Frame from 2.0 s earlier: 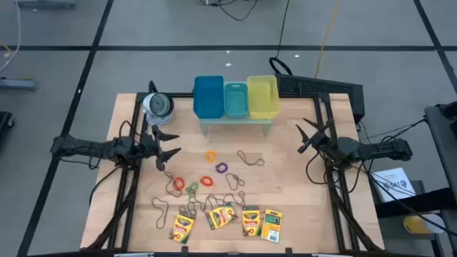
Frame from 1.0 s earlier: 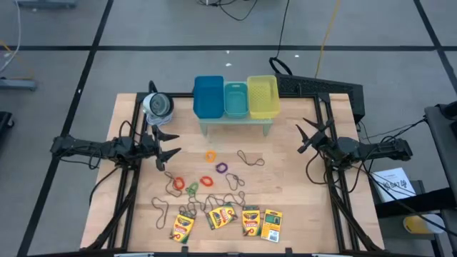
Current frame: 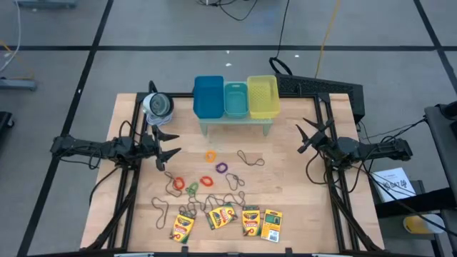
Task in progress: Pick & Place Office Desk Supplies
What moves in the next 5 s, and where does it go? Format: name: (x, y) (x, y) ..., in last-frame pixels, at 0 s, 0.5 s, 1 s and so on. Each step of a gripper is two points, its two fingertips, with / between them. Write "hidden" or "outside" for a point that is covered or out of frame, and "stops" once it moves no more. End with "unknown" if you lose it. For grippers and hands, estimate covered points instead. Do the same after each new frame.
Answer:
robot's left gripper: (180, 137)/(182, 150) (180, 137)/(182, 150) (180, 137)/(182, 150) (180, 137)/(182, 150) (180, 137)/(182, 150) (175, 131)/(174, 142) (181, 143)/(181, 151) (169, 173)/(174, 182) (163, 166)/(169, 176) (164, 169)/(167, 176) (169, 172)/(169, 173)

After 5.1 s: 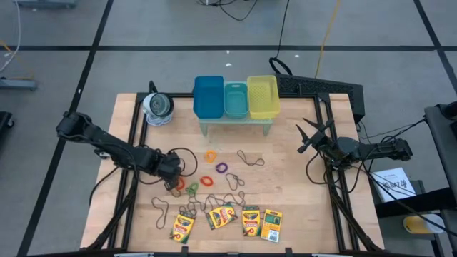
dark metal bead chain: (174, 188) (186, 171) (204, 144) (207, 141) (208, 133) (211, 123) (207, 112) (199, 100) (204, 93) stops
robot's left gripper: (170, 171)/(171, 172) (187, 155)/(187, 155) (203, 141)/(204, 141) (208, 131)/(208, 132) (208, 122)/(208, 123) (209, 115)/(210, 116) (207, 105)/(207, 106) (199, 84)/(200, 85) (206, 79)/(207, 80) stops
robot's right gripper: (294, 128)/(300, 122) (294, 128)/(300, 122) (294, 128)/(300, 122) (294, 128)/(300, 122) (295, 127)/(299, 122) (291, 131)/(295, 125) (284, 153)/(286, 147) stops

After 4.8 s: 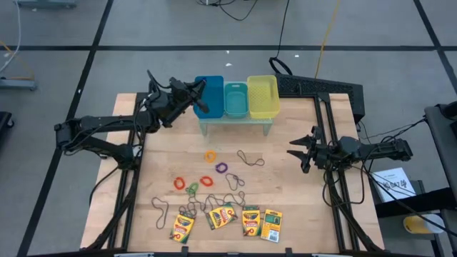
robot's left gripper: (206, 78)/(207, 79) (206, 79)/(207, 80) (206, 84)/(208, 85) (208, 85)/(209, 86) (201, 81)/(209, 85) (204, 85)/(215, 90) (198, 80)/(208, 85) (199, 92)/(208, 96) (209, 96)/(217, 103) (225, 111)/(229, 123) (219, 125)/(222, 137)

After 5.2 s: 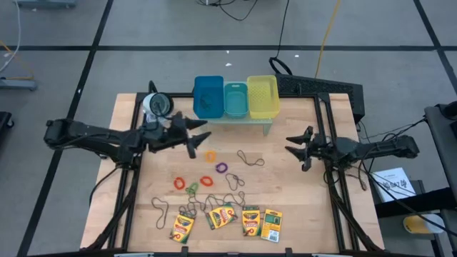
dark metal bead chain: (250, 158) (250, 158) (250, 158) (250, 159) (248, 159) (249, 158) (250, 156) (251, 154) (251, 153) (251, 151) (251, 148)
robot's left gripper: (207, 122)/(211, 132) (200, 115)/(206, 124) (201, 116)/(206, 124) (201, 116)/(206, 124) (201, 116)/(206, 124) (202, 117)/(207, 125) (223, 133)/(225, 145) (250, 144)/(251, 157) (256, 144)/(257, 155) (256, 148)/(257, 148) (251, 141)/(251, 141)
robot's right gripper: (283, 148)/(284, 140) (268, 162)/(270, 151) (258, 168)/(258, 158) (261, 166)/(261, 162) (259, 163)/(259, 163) (256, 157)/(256, 157) (255, 154)/(255, 154) (256, 152)/(256, 152) (256, 151)/(256, 151) (256, 152)/(256, 152) (259, 150)/(259, 142)

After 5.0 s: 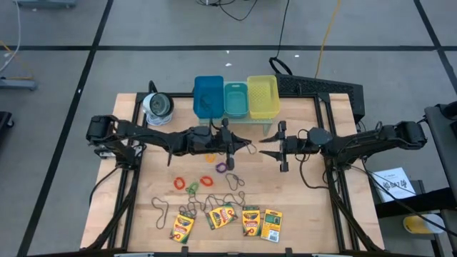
dark metal bead chain: (251, 148) (234, 120) (216, 102) (211, 94) (211, 94) (212, 95) (213, 98) stops
robot's left gripper: (251, 141)/(251, 141) (233, 114)/(233, 114) (217, 86)/(217, 86) (211, 82)/(211, 82) (210, 82)/(211, 82) (207, 81)/(214, 83) (208, 85)/(217, 89) (210, 87)/(219, 90) (206, 89)/(217, 93) (207, 93)/(217, 97) (206, 89)/(215, 93)
robot's right gripper: (259, 150)/(259, 142) (268, 142)/(270, 132) (271, 136)/(274, 127) stops

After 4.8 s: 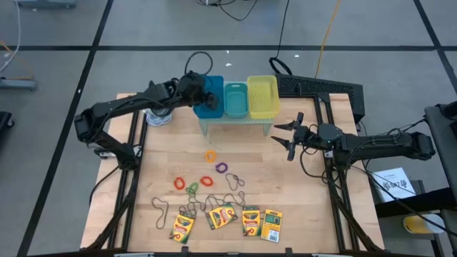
orange spiral hair tie: (211, 156) (211, 156) (211, 156) (211, 156) (211, 156) (211, 156) (211, 156) (211, 156) (212, 158) (229, 147) (236, 140)
robot's left gripper: (205, 92)/(215, 96) (217, 93)/(225, 99) (223, 115)/(228, 128) (208, 133)/(211, 146) (205, 144)/(209, 155) (208, 148)/(212, 159) (207, 148)/(213, 157) (209, 155)/(211, 158) (217, 152)/(217, 153) (235, 141)/(235, 143) (241, 135)/(241, 137)
robot's right gripper: (271, 136)/(274, 127) (271, 136)/(274, 127) (271, 136)/(274, 127) (271, 136)/(274, 127) (271, 136)/(273, 128) (271, 137)/(273, 128) (271, 137)/(273, 128) (271, 137)/(273, 128) (271, 136)/(273, 128) (268, 142)/(269, 133) (256, 147)/(256, 139)

